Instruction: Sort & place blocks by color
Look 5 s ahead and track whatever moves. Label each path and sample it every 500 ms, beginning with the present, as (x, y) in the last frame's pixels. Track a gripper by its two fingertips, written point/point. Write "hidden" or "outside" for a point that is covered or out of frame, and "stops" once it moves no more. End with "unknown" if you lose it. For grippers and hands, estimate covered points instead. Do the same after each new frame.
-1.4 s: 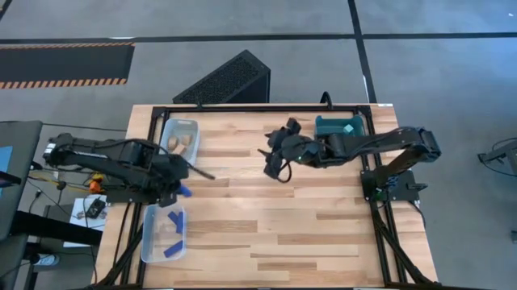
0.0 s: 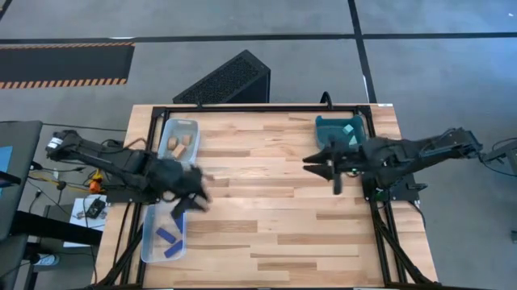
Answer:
robot's left gripper: (207, 206)/(205, 213) (220, 141)/(220, 143) (206, 139)/(206, 139) (197, 148)/(197, 148) (197, 149)/(197, 149) (204, 155)/(204, 155) (199, 155)/(199, 155) (200, 153)/(200, 153) (197, 147)/(197, 147) (196, 147)/(196, 147) (199, 151)/(199, 151)
robot's right gripper: (303, 169)/(302, 161) (334, 163)/(334, 163) (331, 170)/(331, 170) (339, 163)/(339, 163) (334, 161)/(334, 161) (332, 158)/(332, 158) (332, 155)/(332, 155) (326, 155)/(326, 155) (327, 154)/(327, 154) (330, 163)/(330, 163) (327, 173)/(327, 172)

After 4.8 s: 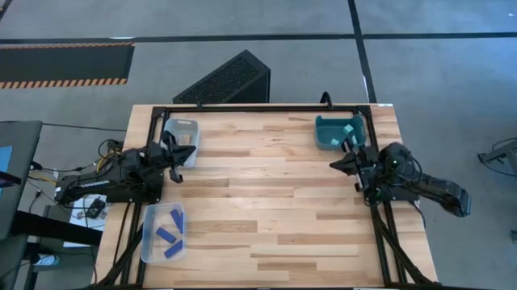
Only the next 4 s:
robot's left gripper: (197, 148)/(197, 148) (201, 163)/(201, 163) stops
robot's right gripper: (331, 165)/(331, 165) (325, 172)/(325, 172) (323, 173)/(323, 173) (319, 177)/(319, 176) stops

